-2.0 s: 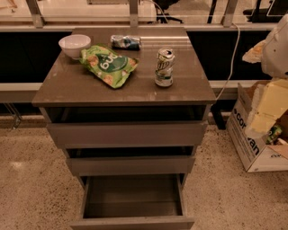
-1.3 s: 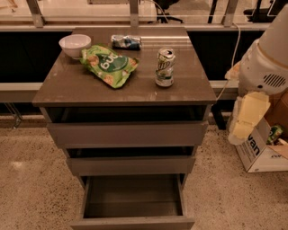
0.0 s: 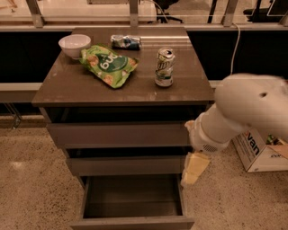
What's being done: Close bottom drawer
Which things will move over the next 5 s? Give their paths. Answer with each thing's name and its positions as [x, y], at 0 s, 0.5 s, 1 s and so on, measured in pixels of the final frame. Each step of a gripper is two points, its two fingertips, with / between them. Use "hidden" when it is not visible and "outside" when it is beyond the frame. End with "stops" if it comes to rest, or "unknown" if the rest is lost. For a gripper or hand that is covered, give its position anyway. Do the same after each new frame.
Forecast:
robot gripper with yellow fingers: [184, 184]/[186, 125] [174, 194]/[181, 142] [170, 203]/[176, 155] [168, 212]/[171, 166] [164, 216]/[165, 184] [160, 216]/[160, 200] [159, 212]/[158, 208] [157, 223]/[155, 219] [153, 228]/[152, 228] [152, 228]/[151, 228] outside

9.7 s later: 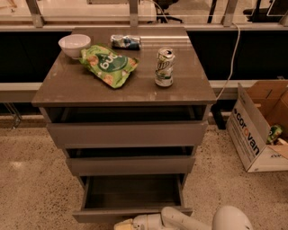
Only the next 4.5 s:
gray wooden drawer: [133, 196] [133, 191] [133, 186] [133, 186] [133, 186] [133, 182] [133, 178] stops
robot gripper with yellow fingers: [115, 228]/[115, 226] [115, 226]/[115, 222] [116, 222]/[115, 219] [115, 227]/[115, 223] [114, 219]/[114, 216] [115, 205]/[115, 202] [117, 199]/[117, 195] [117, 198]/[117, 195] [118, 195]/[118, 192] [119, 193]/[119, 190]

